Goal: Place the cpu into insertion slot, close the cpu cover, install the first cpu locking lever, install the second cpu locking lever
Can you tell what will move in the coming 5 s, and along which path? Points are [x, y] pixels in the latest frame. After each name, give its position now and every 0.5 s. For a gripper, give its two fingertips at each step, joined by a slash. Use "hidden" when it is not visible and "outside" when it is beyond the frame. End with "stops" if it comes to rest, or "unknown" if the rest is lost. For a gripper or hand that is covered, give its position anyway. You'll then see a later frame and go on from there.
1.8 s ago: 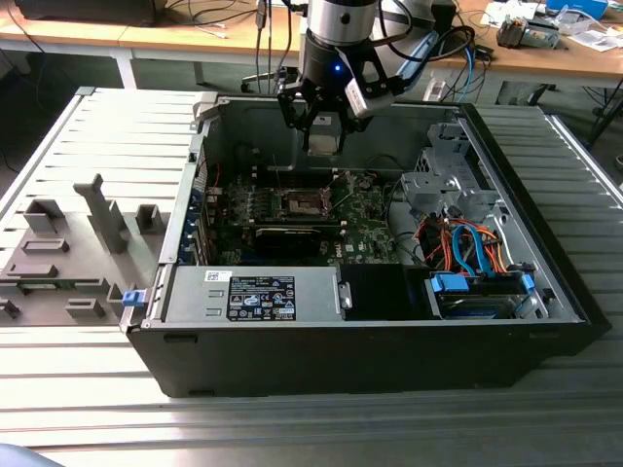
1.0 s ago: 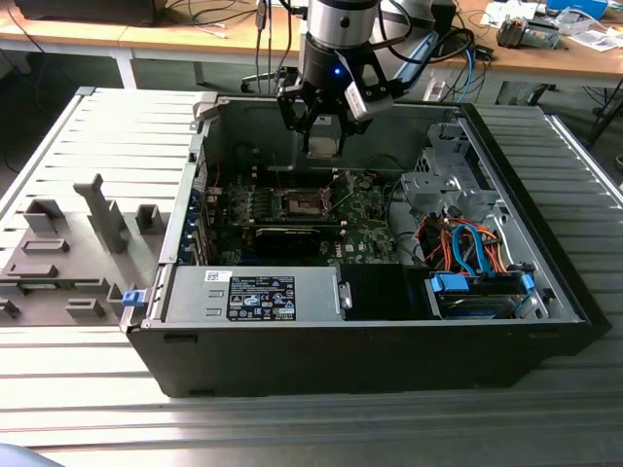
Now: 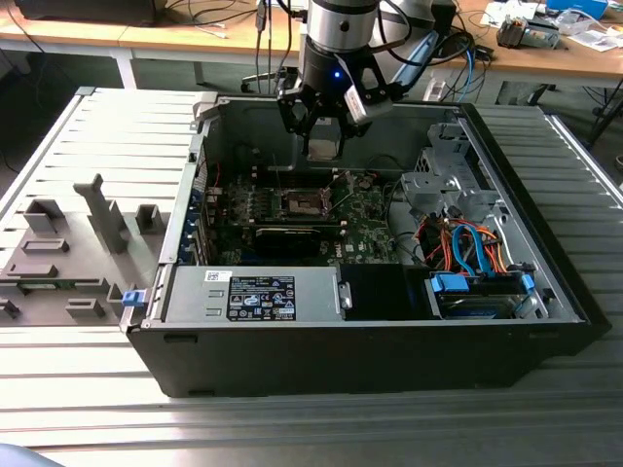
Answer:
silver CPU chip: [322, 151] [322, 152] [321, 153] [321, 155] [321, 156] [321, 158] [321, 159] stops
gripper: [336, 155]/[307, 154] [335, 156]/[307, 155] [335, 158]/[307, 157] [335, 159]/[307, 158] [335, 161]/[307, 160] [335, 162]/[307, 161] [335, 164]/[307, 162] [335, 166]/[307, 164] stops

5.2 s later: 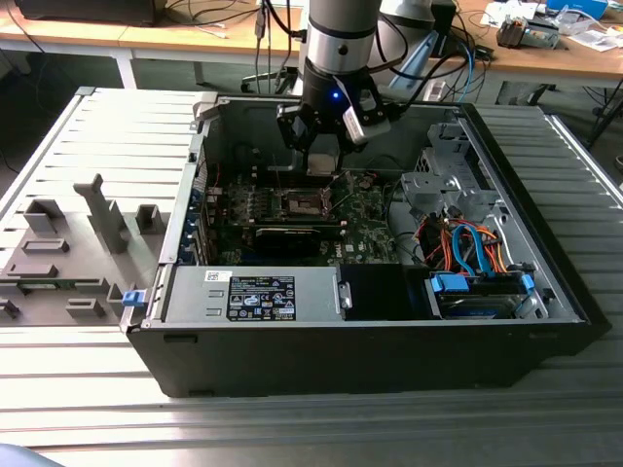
silver CPU chip: [321, 164] [321, 166] [321, 168] [320, 169] [320, 171] [320, 172] [320, 172] stops
gripper: [335, 170]/[307, 168] [335, 171]/[307, 170] [335, 172]/[306, 171] [334, 174]/[306, 172] [334, 175]/[306, 174] [334, 176]/[306, 175] [334, 177]/[306, 176] stops

